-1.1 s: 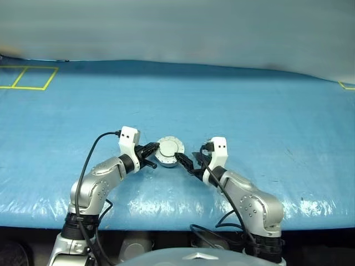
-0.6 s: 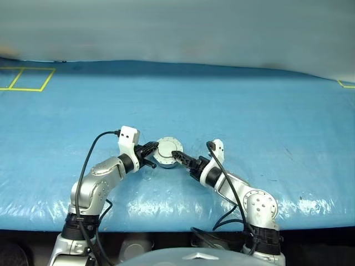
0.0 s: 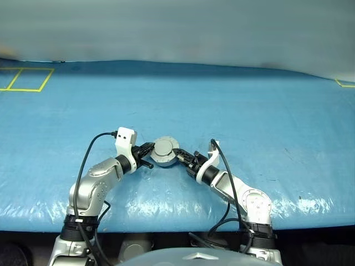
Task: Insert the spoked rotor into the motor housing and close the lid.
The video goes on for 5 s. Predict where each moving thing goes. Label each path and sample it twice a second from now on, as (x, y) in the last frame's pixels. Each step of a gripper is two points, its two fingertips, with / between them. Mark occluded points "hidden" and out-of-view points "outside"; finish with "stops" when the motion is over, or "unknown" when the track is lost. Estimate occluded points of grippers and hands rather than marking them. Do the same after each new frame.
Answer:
round silver motor housing with lid: (165, 151) (164, 152) (163, 149) (159, 139) (155, 136) (148, 140) (149, 138) (146, 131) (142, 122) (138, 112) (137, 118)
left gripper: (155, 144)/(153, 150) (150, 138)/(147, 145) (142, 133)/(139, 142) (145, 132)/(145, 146) (146, 130)/(148, 147) (148, 131)/(148, 147) (152, 131)/(150, 146) (151, 124)/(148, 137) (147, 116)/(144, 126) (144, 108)/(141, 115) (140, 149)/(121, 148)
right gripper: (173, 149)/(176, 157) (171, 151)/(175, 159) (172, 148)/(176, 156) (168, 139)/(172, 148) (163, 136)/(167, 146) (159, 141)/(162, 150) (160, 148)/(164, 156) (165, 153)/(174, 156) (171, 158)/(186, 154) (176, 162)/(197, 152) (180, 162)/(200, 153)

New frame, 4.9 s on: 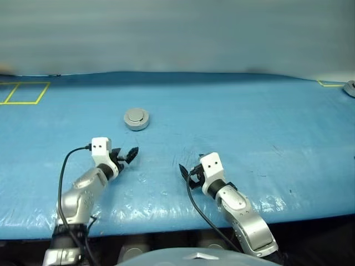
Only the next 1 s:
left gripper: (138, 147)/(120, 148) (146, 155)/(124, 149) (147, 158)/(126, 150)
right gripper: (179, 163)/(199, 154) (183, 156)/(204, 147) (185, 160)/(207, 151)

